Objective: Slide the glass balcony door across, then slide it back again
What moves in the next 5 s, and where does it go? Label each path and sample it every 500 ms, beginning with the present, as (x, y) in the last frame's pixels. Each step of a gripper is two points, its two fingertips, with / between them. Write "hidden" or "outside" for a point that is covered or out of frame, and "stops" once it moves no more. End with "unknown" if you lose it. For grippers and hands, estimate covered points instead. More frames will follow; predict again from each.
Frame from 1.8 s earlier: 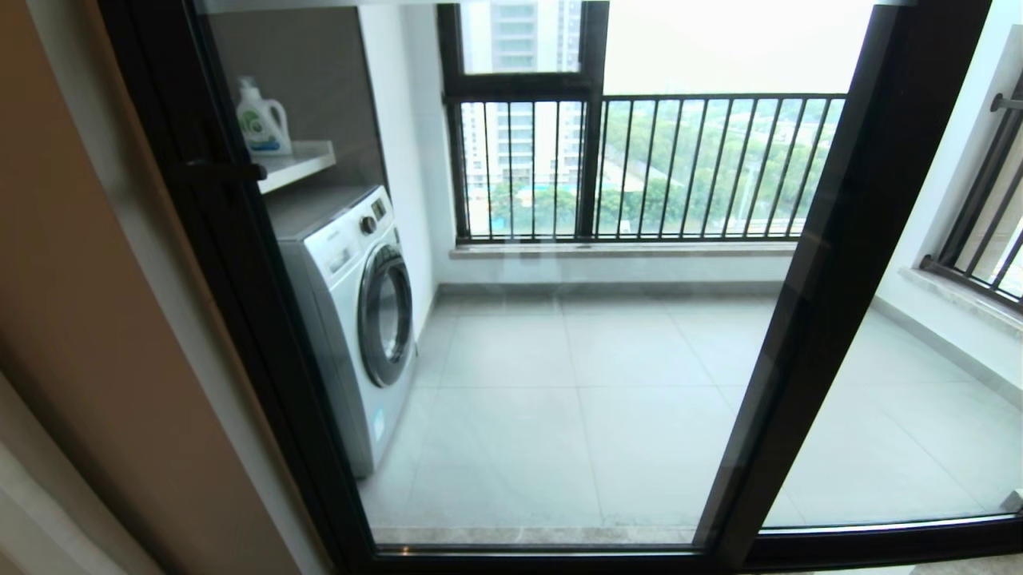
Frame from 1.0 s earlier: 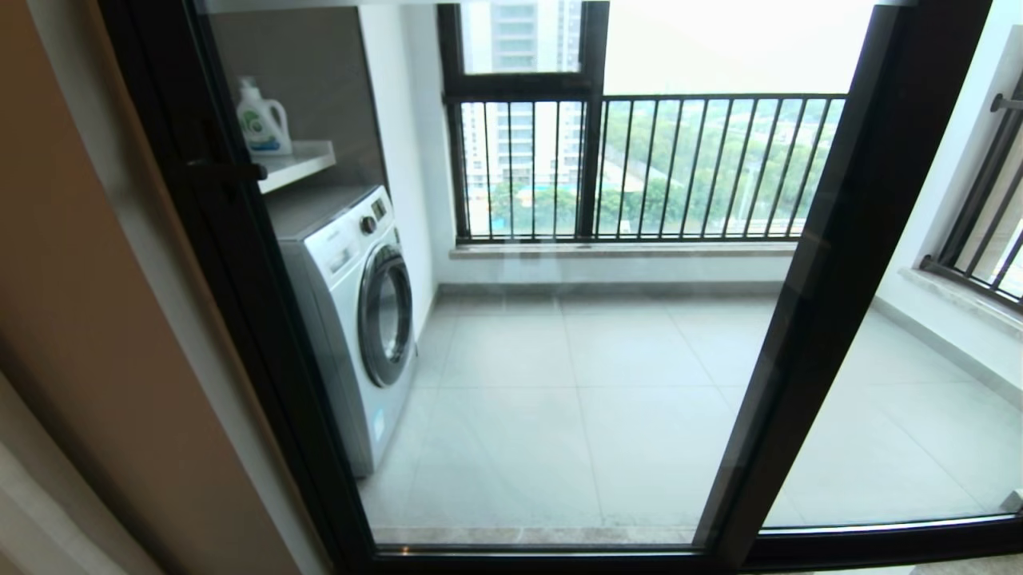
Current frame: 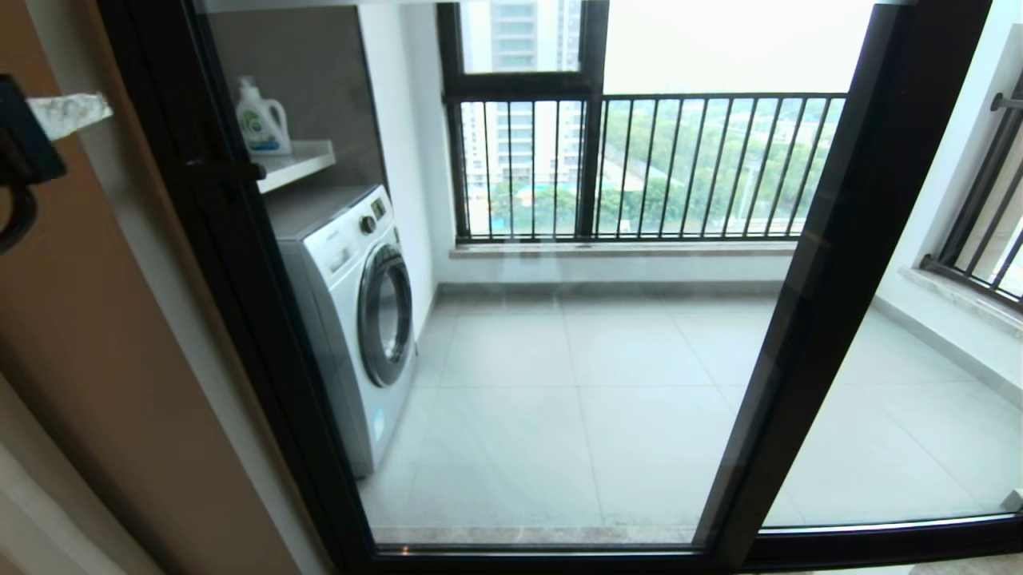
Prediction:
robot's left gripper: (111, 88)/(114, 87) (230, 95)/(233, 95) (260, 135)/(263, 135) (254, 157)/(256, 156) (260, 181)/(263, 181) (258, 189)/(261, 189) (242, 198)/(245, 198) (231, 202)/(233, 202) (229, 212)/(232, 211) (219, 213)/(221, 213) (213, 216)/(216, 216)

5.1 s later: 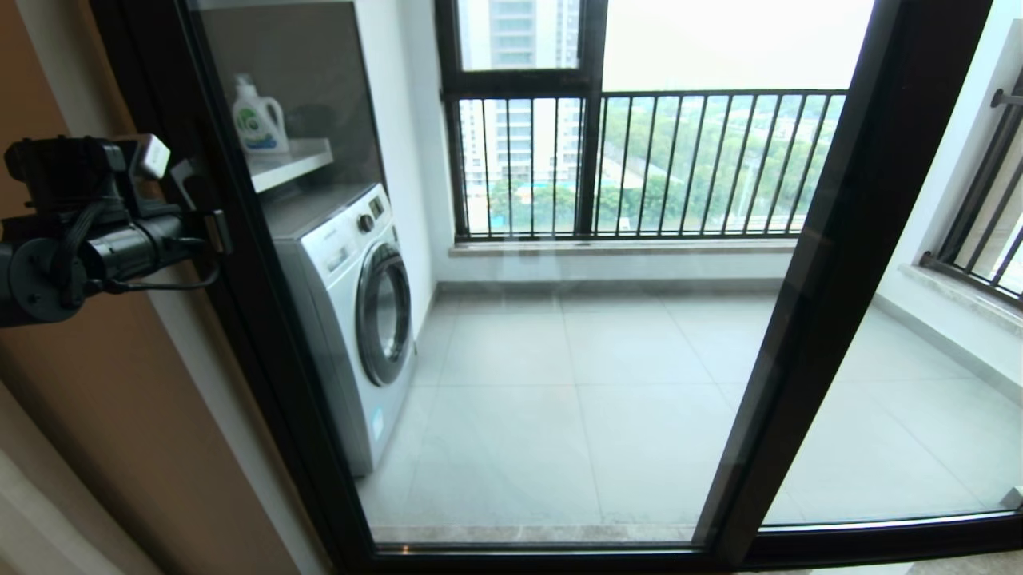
robot's left gripper: (213, 216)/(216, 216) (205, 215)/(208, 215) (192, 219)/(195, 219) (186, 217)/(188, 217) (202, 183)/(204, 183) (168, 187)/(171, 187) (172, 192)/(174, 192) (156, 191)/(192, 189) (149, 199)/(214, 195) (152, 194)/(224, 189) (163, 189)/(238, 184)

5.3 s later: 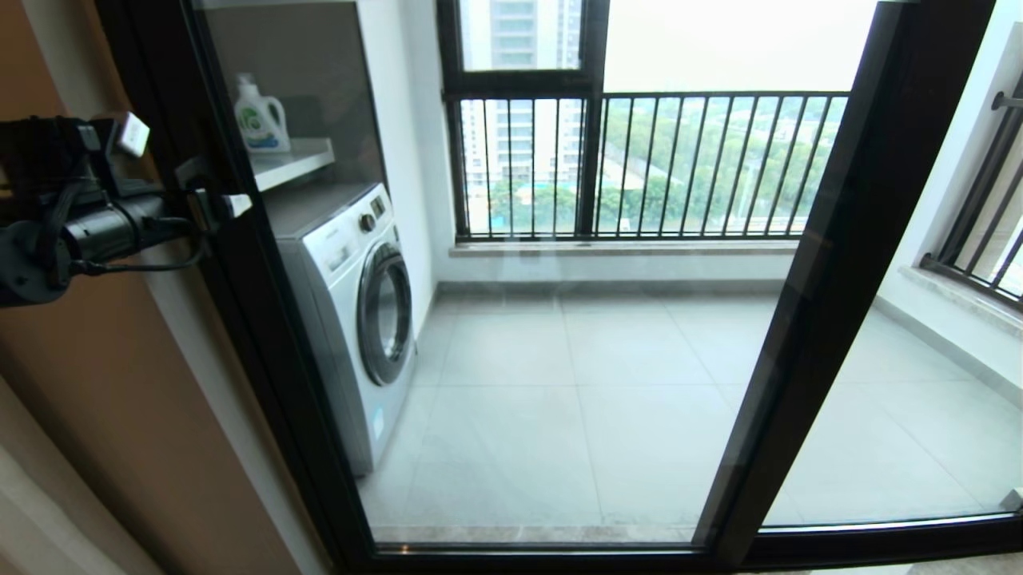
black-framed sliding glass door: (556, 272) (556, 272) (556, 272) (556, 272) (556, 272) (556, 272) (556, 272) (556, 272) (559, 272) (579, 272) (598, 273)
robot's left gripper: (181, 192)/(255, 189) (211, 187)/(284, 184) (220, 182)/(294, 180) (243, 181)/(317, 181) (247, 186)/(320, 186) (230, 181)/(305, 180) (211, 163)/(289, 163) (218, 161)/(295, 162) (235, 160)/(311, 161) (245, 157)/(321, 159) (258, 158)/(334, 160)

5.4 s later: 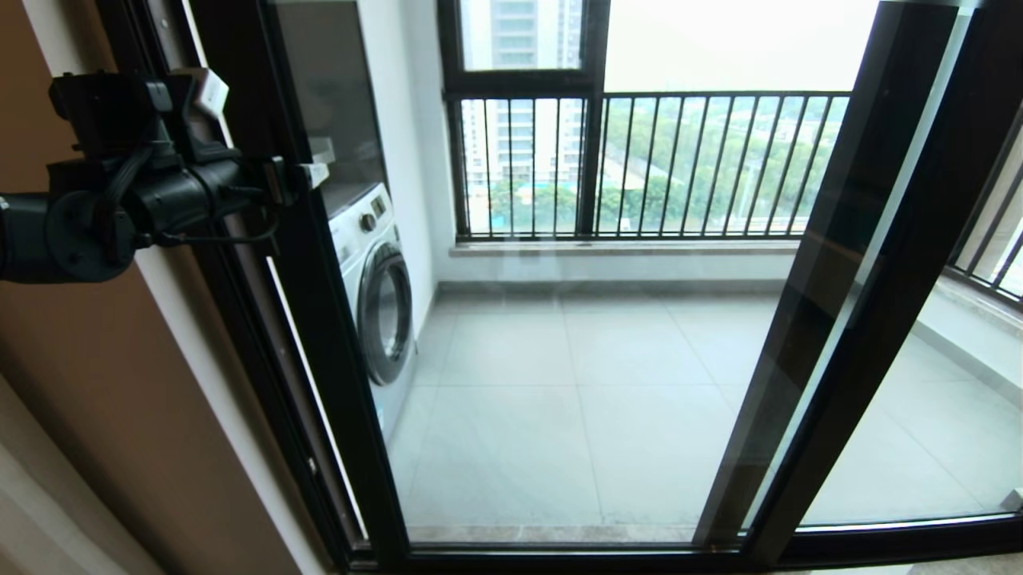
black-framed sliding glass door: (614, 273) (632, 274) (650, 276) (662, 276) (662, 276) (662, 276) (662, 276) (662, 276) (663, 276) (677, 277) (706, 279)
robot's left gripper: (269, 153)/(344, 156) (305, 144)/(382, 148) (337, 143)/(417, 148) (373, 157)/(453, 164) (365, 144)/(449, 151) (351, 126)/(394, 129) (295, 145)/(297, 145) (310, 163)/(312, 163) (340, 159)/(343, 159) (384, 153)/(386, 153) (416, 151)/(418, 151)

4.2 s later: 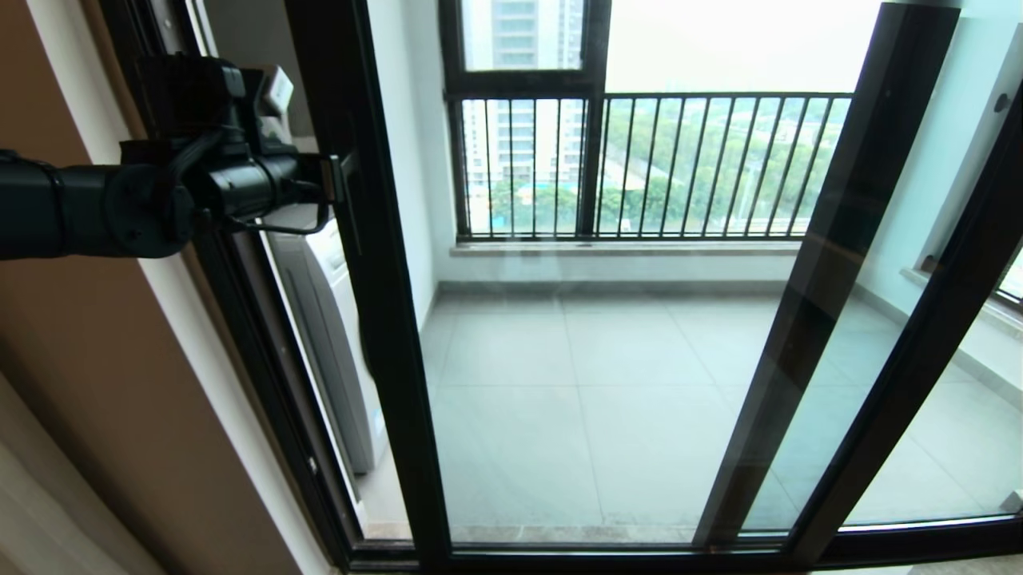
black-framed sliding glass door: (665, 276) (686, 278) (719, 280) (743, 281) (760, 281) (763, 281) (772, 282) (782, 283) (787, 283) stops
robot's left gripper: (360, 156)/(362, 156) (397, 152)/(399, 152) (429, 147)/(432, 148) (466, 151)/(469, 151) (497, 149)/(499, 150) (526, 159)/(529, 159) (559, 166)/(561, 167) (571, 168)/(574, 169) (519, 158)/(522, 158) (335, 156)/(339, 157) outside

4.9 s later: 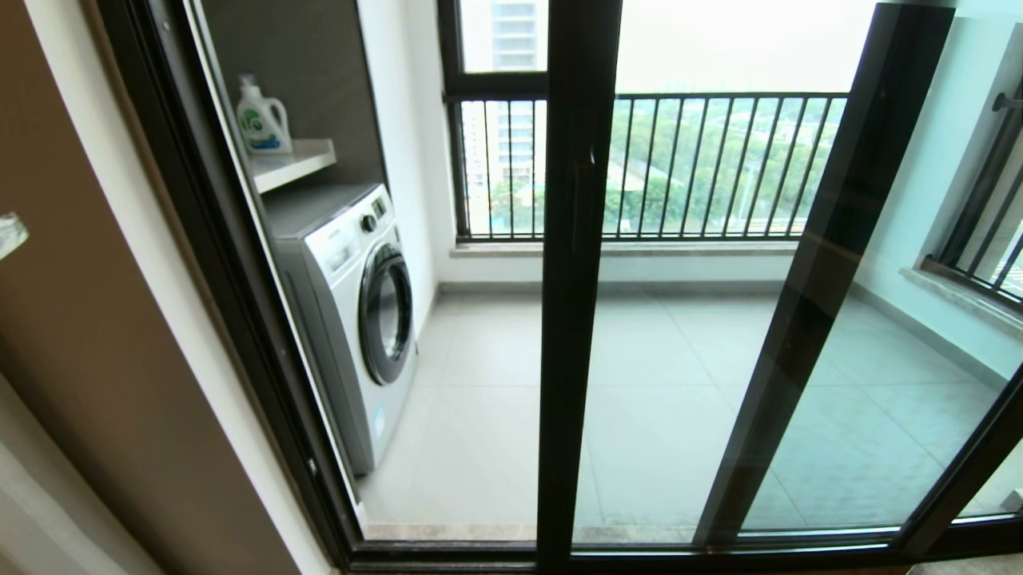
robot's left gripper: (38, 200)/(44, 200) outside outside outside stops
robot's right gripper: outside outside outside outside outside outside outside outside outside (692, 139)/(695, 139) (536, 145)/(539, 144)

